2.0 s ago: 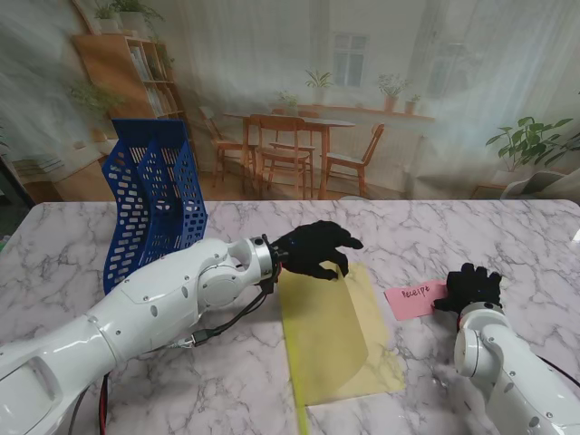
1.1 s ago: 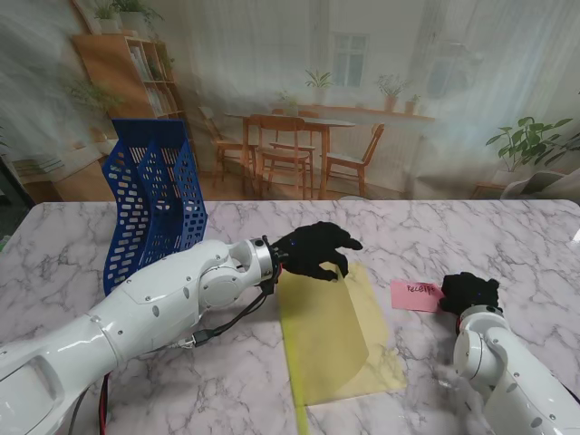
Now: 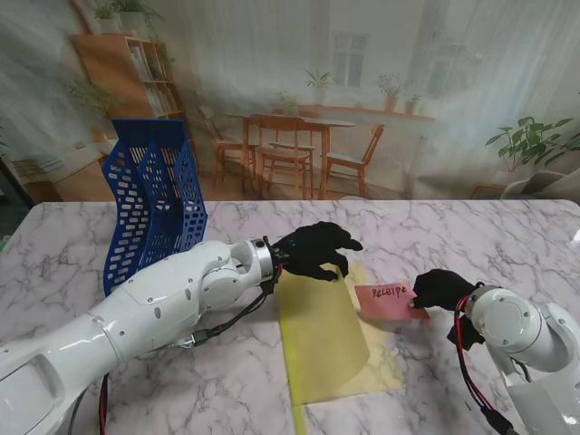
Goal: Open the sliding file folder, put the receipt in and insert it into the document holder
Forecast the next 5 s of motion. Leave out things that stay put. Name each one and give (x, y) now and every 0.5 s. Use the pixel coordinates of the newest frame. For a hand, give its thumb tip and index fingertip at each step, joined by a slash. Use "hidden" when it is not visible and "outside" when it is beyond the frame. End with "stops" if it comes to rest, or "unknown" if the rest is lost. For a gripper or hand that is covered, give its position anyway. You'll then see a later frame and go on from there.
pink paper receipt: (391, 302) (373, 308) (367, 316) (365, 322) (359, 319) (349, 312) (341, 310) (336, 308) (331, 305) (328, 303) (327, 303)
left robot hand: (335, 277)/(345, 275) (337, 275)/(346, 272) (338, 275)/(347, 272) (338, 276)/(347, 272) (341, 278)/(350, 274) (344, 278)/(353, 273) stops
right robot hand: (411, 304)/(417, 292) (391, 305)/(396, 295) (384, 314)/(390, 302) (384, 313)/(388, 304) (375, 311)/(381, 302) (368, 304)/(372, 295) (361, 298)/(365, 288) (355, 292)/(360, 281) (351, 288)/(357, 276) (351, 285)/(358, 276) (348, 282)/(355, 275)

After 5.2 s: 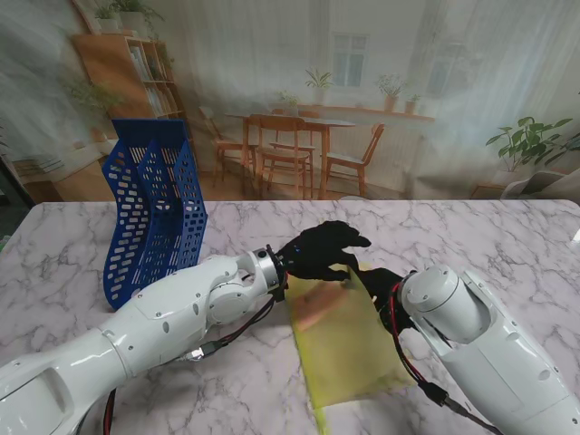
yellow translucent file folder: (345, 334) (348, 332) (351, 328) (355, 325) (357, 321) (359, 319) (362, 315) (362, 311) (362, 311) stops
pink paper receipt: (326, 303) (326, 307) (329, 305) (331, 302) (332, 299) (333, 297) (338, 294) stops
left robot hand: (348, 277)/(357, 271) (345, 277)/(353, 273) (340, 273)/(349, 269) (335, 269)/(344, 265) (336, 266)/(345, 263) (337, 265)/(346, 261) (339, 263)/(347, 259) (339, 261)/(347, 258) (341, 263)/(349, 258) (348, 264)/(357, 258) (356, 264)/(365, 258)
right robot hand: (346, 280)/(353, 274) (359, 266)/(364, 271) (379, 258)/(386, 264) (398, 252)/(407, 259) (401, 255)/(413, 264) (397, 255)/(403, 270) (396, 249)/(400, 263) (399, 249)/(406, 263) (391, 251)/(394, 270) (378, 260)/(386, 272) (365, 269)/(378, 274)

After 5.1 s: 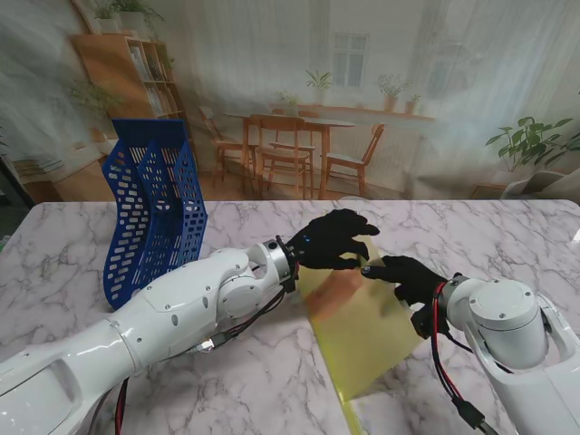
yellow translucent file folder: (358, 314) (360, 314) (363, 304) (371, 275) (369, 254) (365, 249) (358, 246) (357, 237) (360, 231) stops
pink paper receipt: (336, 291) (337, 290) (338, 281) (350, 254) (350, 235) (346, 233) (341, 229) (340, 220) (343, 214) stops
left robot hand: (358, 265)/(367, 258) (363, 266)/(372, 258) (360, 254)/(383, 221) (334, 246)/(345, 218) (306, 266)/(305, 252) (310, 283)/(314, 260) (320, 278)/(319, 259) (323, 258)/(318, 247) (320, 243)/(314, 239) (320, 240)/(315, 236) (321, 238)/(316, 235)
right robot hand: (362, 271)/(376, 275) (368, 285)/(375, 280) (376, 277)/(384, 274) (390, 258)/(399, 259) (393, 244)/(402, 253) (391, 243)/(400, 253) (387, 243)/(397, 253) (388, 243)/(397, 251) (387, 248)/(395, 251) (381, 253)/(393, 254) (378, 252)/(387, 259)

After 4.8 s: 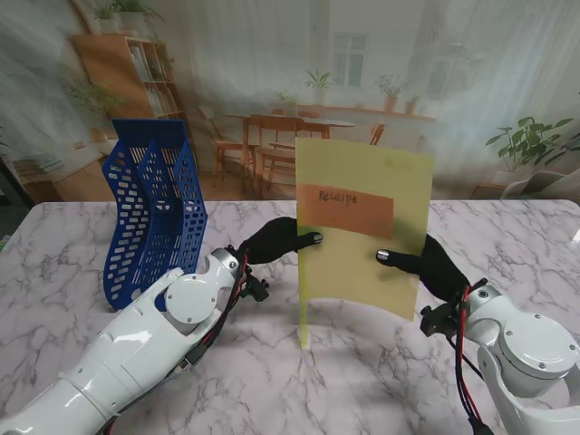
yellow translucent file folder: (362, 227) (365, 227) (375, 218) (392, 208) (398, 207) (400, 208) (391, 225) (382, 238) (373, 249) stops
pink paper receipt: (345, 211) (347, 212) (357, 200) (372, 188) (378, 189) (380, 191) (372, 212) (365, 227) (358, 237) stops
left robot hand: (321, 237)/(315, 235) (322, 240)/(316, 235) (323, 247)/(316, 232) (319, 257)/(314, 240) (316, 256)/(314, 243) (318, 256)/(316, 245) (317, 255)/(315, 244) (315, 251)/(314, 240) (314, 248)/(313, 237) stops
right robot hand: (378, 256)/(391, 256) (378, 247)/(380, 262) (387, 232)/(380, 255) (399, 223)/(390, 248) (403, 224)/(394, 249) (406, 226)/(399, 250) (399, 245)/(401, 266) (391, 260)/(401, 280) (384, 272)/(400, 290) stops

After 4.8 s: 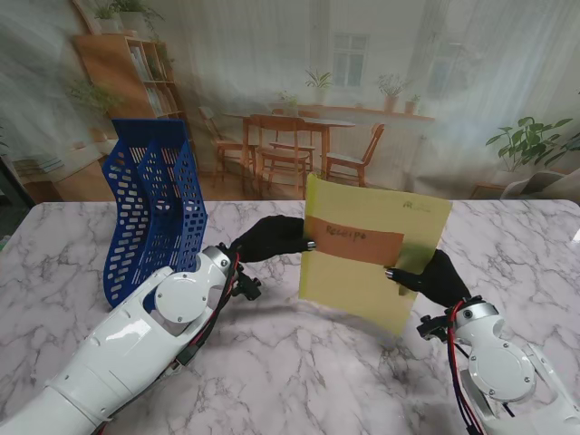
yellow translucent file folder: (371, 252) (373, 243) (370, 238) (363, 237) (355, 228) (323, 195) (238, 157) (142, 118) (102, 123) (102, 139) (115, 146)
pink paper receipt: (354, 241) (355, 232) (351, 227) (346, 226) (340, 215) (312, 187) (229, 154) (133, 120) (96, 125) (97, 140) (110, 145)
left robot hand: (314, 245)/(313, 235) (314, 242)/(313, 222) (320, 240)/(316, 225) (328, 238)/(319, 249) (324, 232)/(313, 259) (298, 208)/(287, 235) (221, 179)/(208, 201) (132, 150)/(117, 166) (97, 155)/(83, 165) (99, 169)/(86, 175) (113, 172)/(100, 179)
right robot hand: (386, 273)/(401, 292) (389, 267)/(400, 288) (387, 262)/(396, 285) (382, 256)/(389, 279) (381, 247)/(386, 237) (393, 241)/(403, 211) (393, 242)/(404, 212) (389, 244)/(400, 216) stops

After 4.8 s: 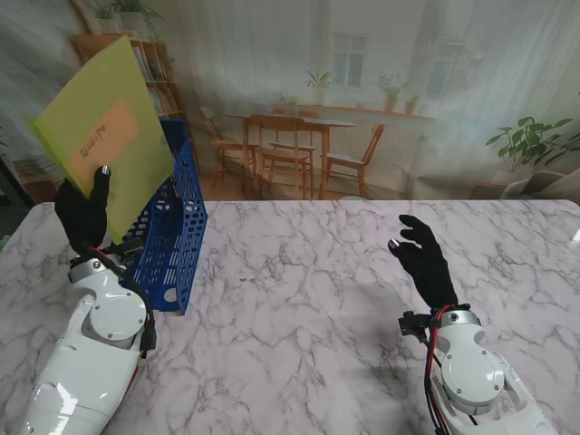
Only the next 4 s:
yellow translucent file folder: (109, 140) (124, 155) (139, 170) (151, 188) (160, 201) (168, 204) stops
pink paper receipt: (103, 140) (121, 151) (138, 164) (154, 185) (164, 208) (169, 216) stops
left robot hand: (106, 169)/(93, 177) (123, 178)/(111, 182) (139, 186)/(126, 185) (148, 187)/(133, 178) (146, 166)/(130, 151) (128, 94)/(118, 67) (226, 161)/(231, 140) (264, 219)/(273, 203) (251, 234)/(258, 219)
right robot hand: (390, 243)/(401, 217) (390, 244)/(400, 218) (391, 245)/(400, 218) (391, 244)/(400, 217) (393, 243)/(401, 218) (392, 242)/(395, 218) (364, 236)/(362, 215) (349, 238)/(345, 218) (346, 244)/(341, 224)

